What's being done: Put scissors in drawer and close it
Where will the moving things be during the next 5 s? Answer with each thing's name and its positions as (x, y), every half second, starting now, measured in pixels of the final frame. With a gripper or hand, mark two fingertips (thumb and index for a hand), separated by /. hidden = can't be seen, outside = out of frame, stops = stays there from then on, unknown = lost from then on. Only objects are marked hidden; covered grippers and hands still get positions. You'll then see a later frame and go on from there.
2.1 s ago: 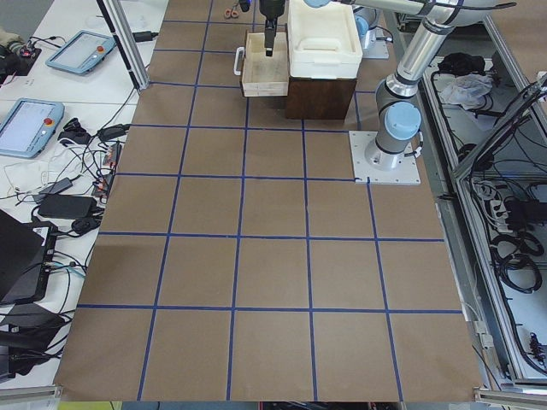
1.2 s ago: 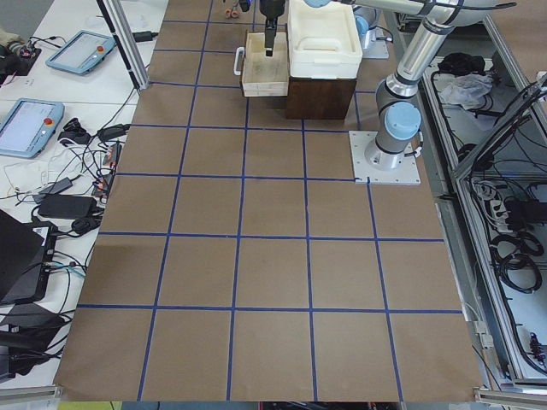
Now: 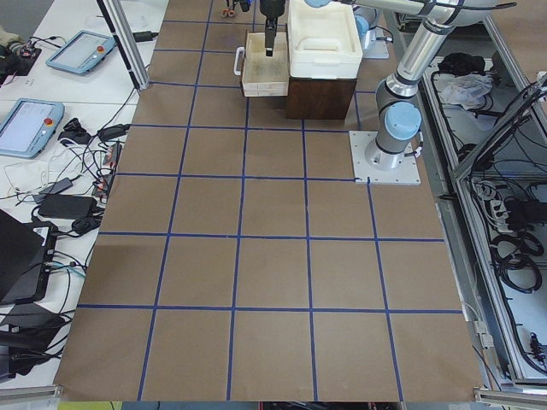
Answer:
orange-handled scissors: (229, 9) (229, 9) (229, 9) (230, 9) (231, 9) (231, 7) (229, 3) (232, 6) (244, 26) (257, 46) (263, 58)
left gripper: (227, 8)/(233, 8) (227, 7)/(234, 7) (226, 7)/(235, 7) (227, 7)/(235, 7) (229, 7)/(236, 7) (231, 7)/(236, 7) outside outside outside (255, 42)/(261, 42) (258, 52)/(268, 52)

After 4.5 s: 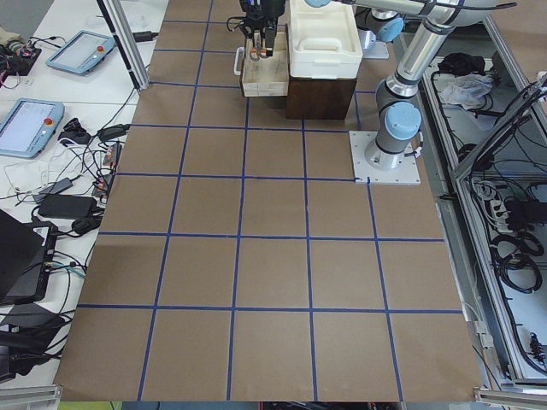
orange-handled scissors: (258, 48) (263, 59) (268, 69) stops
left gripper: (255, 42)/(261, 42) (259, 53)/(268, 53) (262, 61)/(275, 61) (257, 45)/(271, 45) (253, 31)/(268, 31) outside outside outside outside outside outside
right gripper: (269, 56)/(269, 49) (269, 56)/(269, 49) (269, 56)/(269, 49) (268, 56)/(268, 49) (264, 57)/(265, 50) (250, 58)/(250, 50) (235, 58)/(236, 50) (224, 63)/(225, 55) (215, 68)/(216, 60) (222, 72)/(223, 65) (227, 75)/(228, 67)

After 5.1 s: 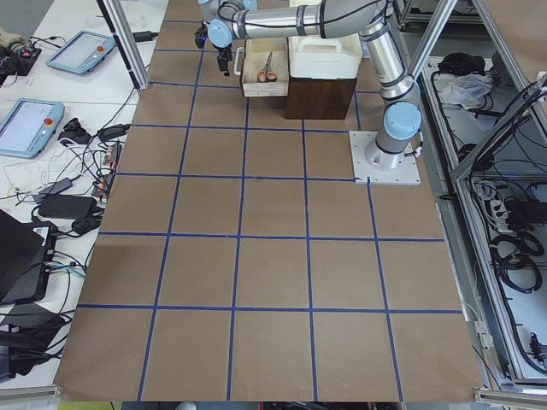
right gripper: (227, 76)/(228, 67) (228, 76)/(229, 67) (229, 76)/(229, 67) (230, 76)/(230, 67) (232, 75)/(233, 66) (234, 74)/(235, 65) (238, 73)/(239, 65) (241, 72)/(242, 63) (245, 70)/(245, 62) (247, 70)/(248, 62) (249, 71)/(250, 62)

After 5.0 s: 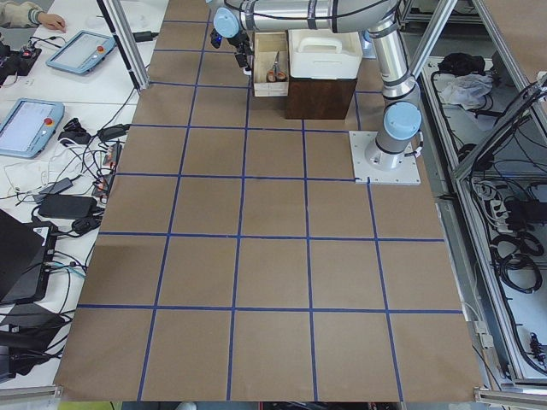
wooden drawer with white handle: (276, 65) (279, 65) (283, 65) (286, 65) (289, 65) stops
right gripper: (249, 71)/(250, 62) (252, 70)/(253, 62) (256, 70)/(256, 61) (259, 69)/(260, 60) (261, 68)/(262, 60) (251, 72)/(252, 63) (240, 76)/(241, 67) (240, 77)/(241, 69) (247, 78)/(248, 69) (252, 77)/(253, 69) (255, 77)/(256, 68)
human hand: (62, 26)/(66, 31) (66, 25)/(69, 30) (69, 24)/(73, 29) (72, 24)/(75, 29) (72, 24)/(76, 29) (73, 23)/(78, 27) stops

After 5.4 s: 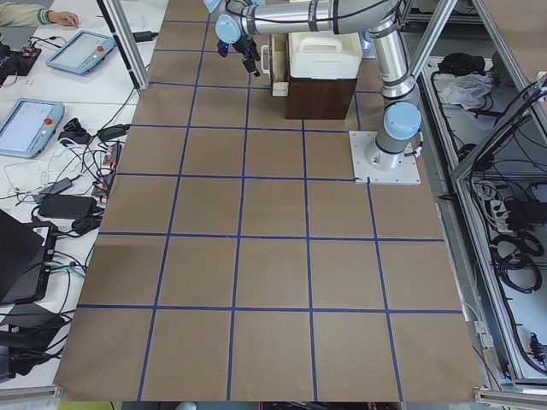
wooden drawer with white handle: (294, 65) (297, 65) (299, 65) (300, 65) (302, 65) (304, 65) stops
right gripper: (257, 76)/(258, 67) (262, 75)/(263, 67) (267, 75)/(268, 66) (271, 74)/(272, 65) (275, 73)/(276, 65) (278, 73)/(279, 64) (282, 73)/(282, 64) (284, 73)/(284, 64) (281, 69)/(281, 60) (271, 61)/(272, 53) (259, 52)/(259, 45)

